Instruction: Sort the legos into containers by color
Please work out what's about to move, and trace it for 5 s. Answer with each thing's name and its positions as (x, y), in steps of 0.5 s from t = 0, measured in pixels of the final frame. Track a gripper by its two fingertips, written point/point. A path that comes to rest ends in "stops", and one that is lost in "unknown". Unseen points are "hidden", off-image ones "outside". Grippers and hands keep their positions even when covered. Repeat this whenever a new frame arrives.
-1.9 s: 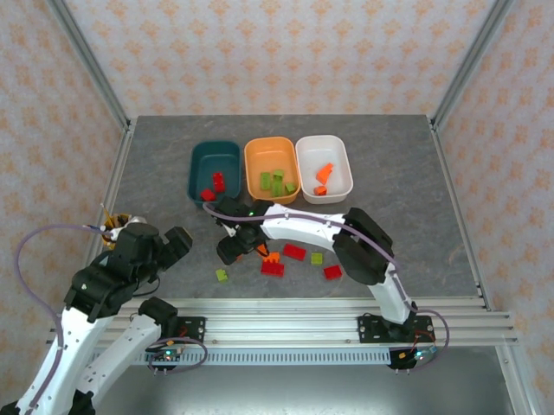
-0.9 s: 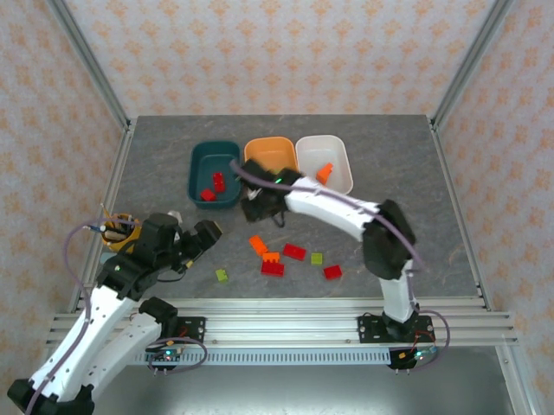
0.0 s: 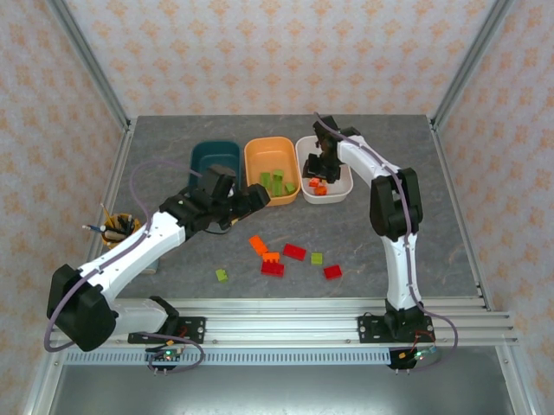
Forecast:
long red lego: (273, 269) (273, 269) (273, 269) hidden hidden hidden hidden hidden (229, 188) stops
robot's left gripper: (240, 214)/(266, 199) (250, 217)/(276, 207) (261, 260)/(291, 262) (257, 269)/(288, 276) (265, 268)/(283, 273) (246, 234)/(266, 234) (217, 189)/(231, 178) (225, 194)/(234, 179) (224, 189)/(237, 168) (194, 172)/(213, 149) (151, 267)/(174, 246)
robot's right gripper: (308, 178)/(321, 181) (312, 169)/(328, 173) (307, 230)/(329, 231) (321, 245)/(346, 250) (321, 247)/(345, 253) (310, 239)/(335, 242) (273, 206)/(296, 208) (251, 181)/(274, 184) (252, 183)/(275, 185) (245, 227)/(268, 218) (217, 279)/(237, 267)

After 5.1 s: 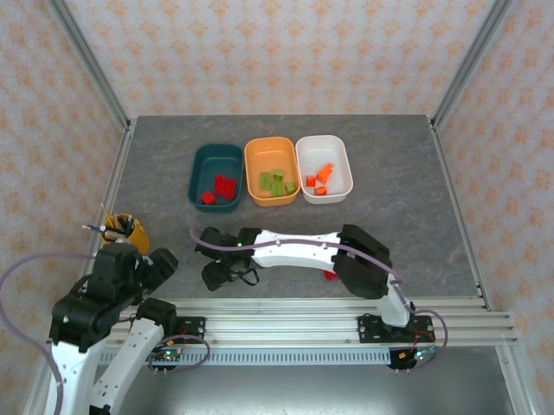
small green lego: hidden (222, 275) hidden hidden hidden (267, 166) stops
long red lego: hidden hidden hidden (294, 252) (294, 252) (294, 252) (294, 252) (294, 251) (294, 247) (291, 225) (263, 202)
robot's left gripper: (147, 278)/(171, 258) (151, 297)/(174, 279) (173, 280)/(194, 265) (189, 246)/(210, 231) (212, 231)/(235, 220) (230, 223)/(253, 213) (270, 236)/(291, 220) (292, 255)/(305, 238) (294, 257)/(302, 245) (296, 243)/(301, 236) (234, 182)/(242, 177)
robot's right gripper: (214, 281)/(233, 270) (216, 276)/(225, 272) (235, 229)/(242, 228) (270, 156)/(275, 158) (267, 159)/(278, 163) (276, 149)/(290, 154) (318, 205)/(334, 209) (341, 228)/(357, 233) (341, 231)/(357, 235) (339, 232)/(355, 236) (297, 224)/(312, 224)

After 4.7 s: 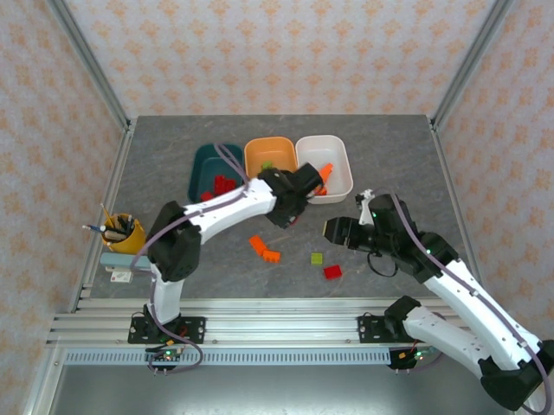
long red lego: (289, 217) (245, 193) (210, 173) (209, 176) (208, 178) stops
long orange lego: (258, 245) (258, 245) (258, 245) (258, 245) (258, 245) (258, 245) (259, 245) (259, 245) (271, 225) (303, 182) (327, 179)
robot's left gripper: (285, 219)/(291, 213) (209, 167)/(218, 164) (202, 171)/(210, 171) (199, 175)/(212, 176) (191, 157)/(212, 154) (166, 224)/(192, 209) (181, 262)/(200, 245) (186, 261)/(204, 244) (193, 255)/(210, 240) (226, 239)/(245, 228) (255, 215)/(276, 206)
robot's right gripper: (326, 228)/(341, 231) (273, 217)/(288, 215) (257, 216)/(273, 213) (257, 222)/(274, 218) (258, 237)/(276, 227) (252, 245)/(268, 235) (253, 249)/(266, 241) (256, 248)/(264, 243) (256, 235)/(263, 232) (309, 175)/(317, 175) (327, 178)/(339, 177)

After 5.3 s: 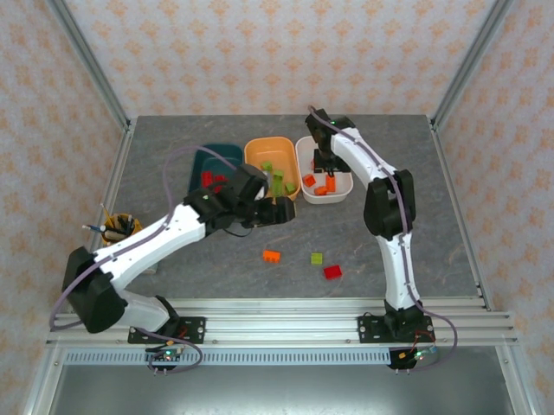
short red lego: (332, 272) (332, 272) (332, 272) (332, 272) (332, 272) hidden hidden (222, 169) (236, 163) stops
robot's left gripper: (268, 217)/(292, 213) (302, 240)/(325, 244) (313, 255)/(335, 266) (330, 262)/(345, 281) (329, 267)/(340, 286) (330, 266)/(336, 275) (269, 182)/(280, 183) (220, 170)/(229, 166) (222, 166)/(238, 159) (205, 164)/(227, 153) (193, 238)/(212, 222)
robot's right gripper: (325, 170)/(342, 170) (346, 191)/(366, 195) (376, 228)/(397, 237) (420, 211)/(442, 226) (416, 213)/(438, 227) (405, 209)/(427, 223) (341, 170)/(359, 179) (279, 173)/(296, 179) (266, 194)/(286, 196) (260, 252)/(279, 237) (269, 263)/(283, 247)

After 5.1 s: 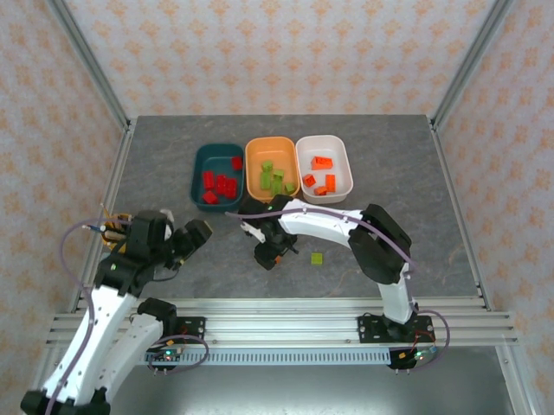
short orange lego: (271, 256) hidden hidden hidden hidden (306, 167) stops
small green lego: (317, 259) (317, 259) (317, 259) (317, 259) (317, 259) (317, 259) (317, 259) (317, 259) (317, 256) (306, 232) (274, 170)
robot's left gripper: (191, 249)/(209, 231) (198, 275)/(213, 256) (217, 258)/(234, 240) (243, 215)/(262, 200) (249, 197)/(270, 183) (257, 185)/(281, 176) (263, 189)/(292, 188) (255, 207)/(284, 209) (253, 212)/(282, 215) (232, 210)/(263, 210) (211, 185)/(241, 178)
robot's right gripper: (270, 263)/(283, 248) (273, 260)/(277, 256) (295, 206)/(301, 204) (310, 168)/(316, 168) (305, 163)/(316, 163) (313, 164)/(327, 165) (314, 234)/(339, 237) (309, 254)/(331, 256) (313, 258)/(325, 259) (303, 229)/(311, 230) (274, 166)/(282, 166)

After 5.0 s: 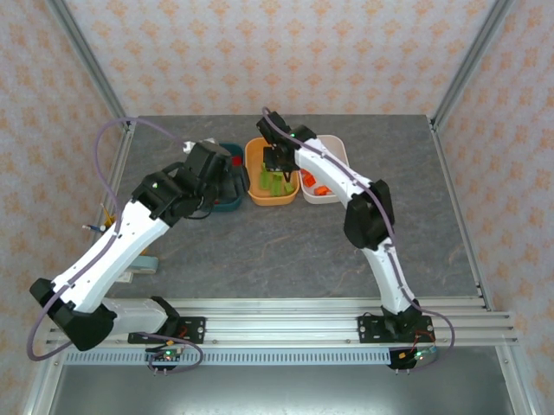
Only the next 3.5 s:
robot's left gripper: (211, 184)/(241, 177) (216, 176)/(245, 169) (210, 187)/(242, 176) (166, 193)/(198, 179) (148, 203)/(181, 196) (156, 194)/(186, 188) (162, 195)/(192, 190) (162, 195)/(192, 190)
robot's right gripper: (274, 165)/(282, 165) (273, 163)/(286, 162) (272, 151)/(292, 151) (347, 165)/(382, 172) (385, 205)/(417, 215) (379, 192)/(408, 201) stops

